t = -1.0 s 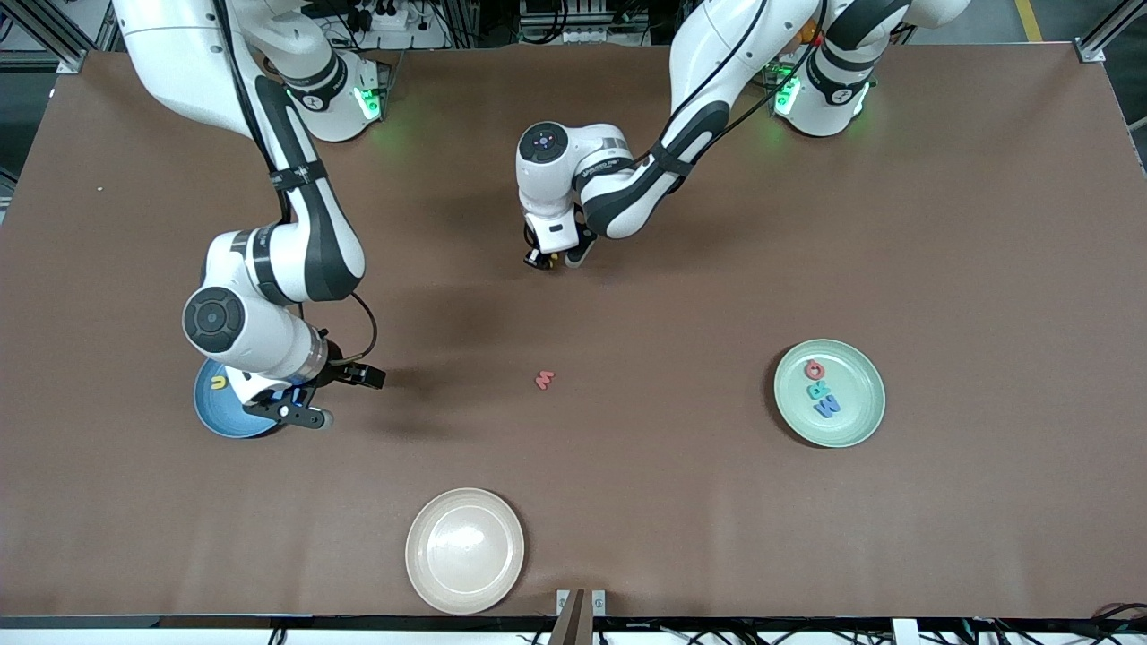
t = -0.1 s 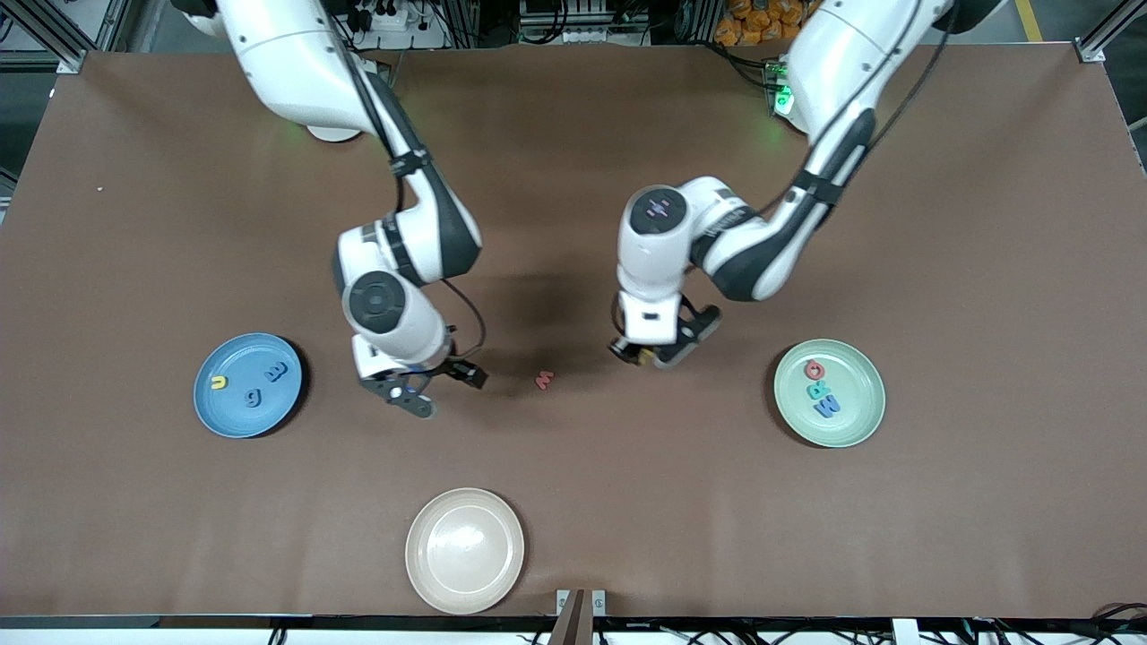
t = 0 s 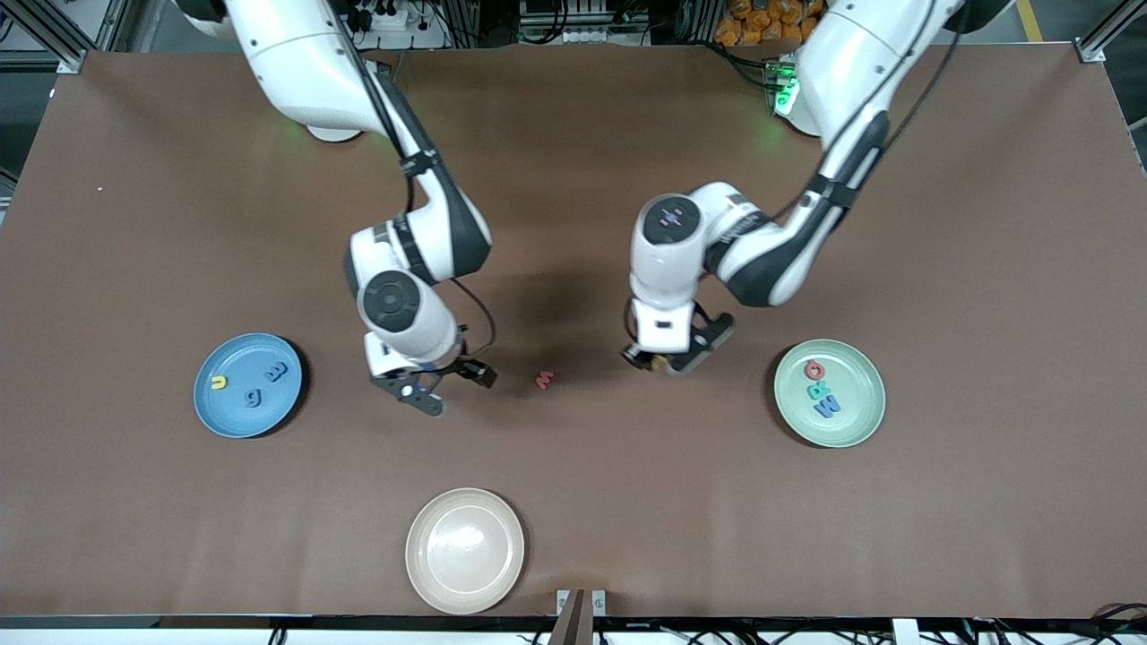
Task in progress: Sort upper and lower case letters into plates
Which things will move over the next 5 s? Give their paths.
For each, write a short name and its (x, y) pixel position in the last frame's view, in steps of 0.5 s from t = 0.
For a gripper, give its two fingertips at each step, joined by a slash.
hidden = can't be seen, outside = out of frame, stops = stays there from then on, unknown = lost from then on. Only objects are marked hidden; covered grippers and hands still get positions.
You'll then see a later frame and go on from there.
red letter m: (545, 378) hidden (545, 378) (545, 378) (545, 378) (545, 378) (478, 391) (405, 405) (330, 413) (251, 400) (232, 398)
yellow letter H: (658, 364) hidden hidden (830, 410) (828, 418) stops
robot's left gripper: (649, 368)/(661, 357) (738, 399)/(751, 388) (807, 411)/(820, 401) (842, 410)/(862, 394) (830, 401)/(876, 374) (827, 374)/(882, 347) (828, 350)/(890, 330) (836, 336)/(901, 317) (850, 323)/(918, 308) (879, 304)/(950, 295) (937, 254)/(1014, 252)
robot's right gripper: (440, 357)/(483, 379) (504, 358)/(544, 382) (524, 359)/(564, 380) (528, 362)/(568, 383) (525, 364)/(565, 384) (541, 375)/(553, 382) (518, 395)/(530, 401) (406, 413)/(420, 418) (309, 405)/(323, 406) (240, 396)/(254, 394) (208, 388)/(239, 383)

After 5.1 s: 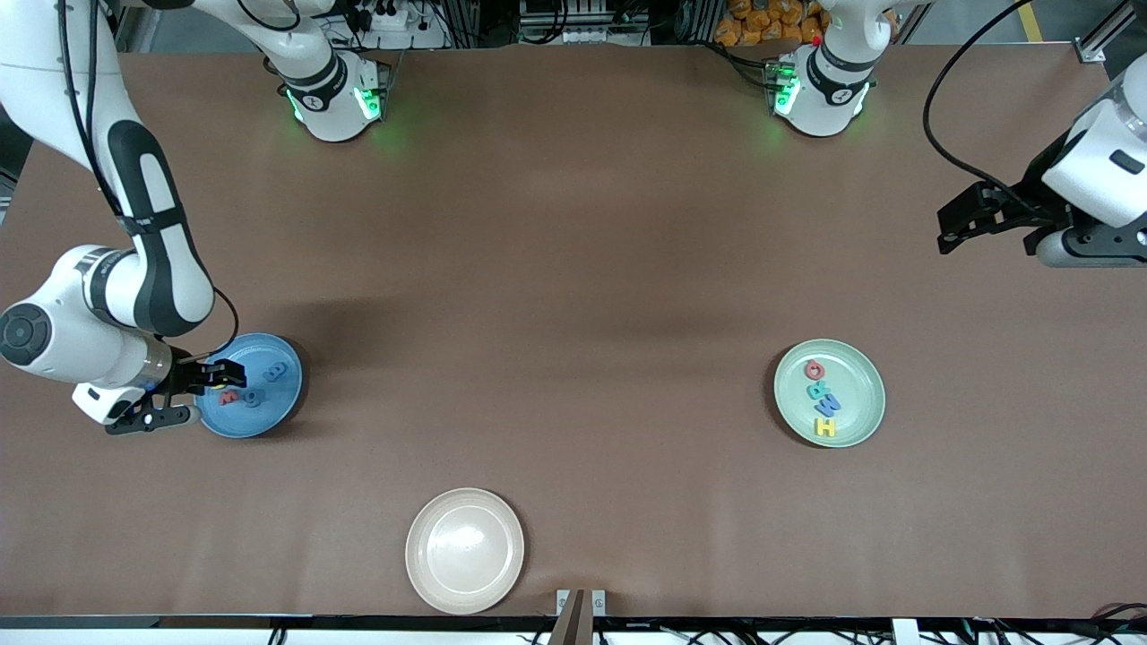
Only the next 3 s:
robot's left gripper: (943, 249)/(1022, 249) (955, 242)/(1035, 243) (976, 231)/(1057, 230) (970, 224)/(1050, 225) (974, 225)/(1054, 225) (983, 223)/(1063, 224) (986, 220)/(1067, 220)
robot's right gripper: (204, 389)/(241, 382) (202, 376)/(251, 365) (210, 329)/(260, 316) (155, 312)/(211, 299) (84, 272)/(151, 257) (17, 226)/(94, 221) (12, 224)/(90, 220)

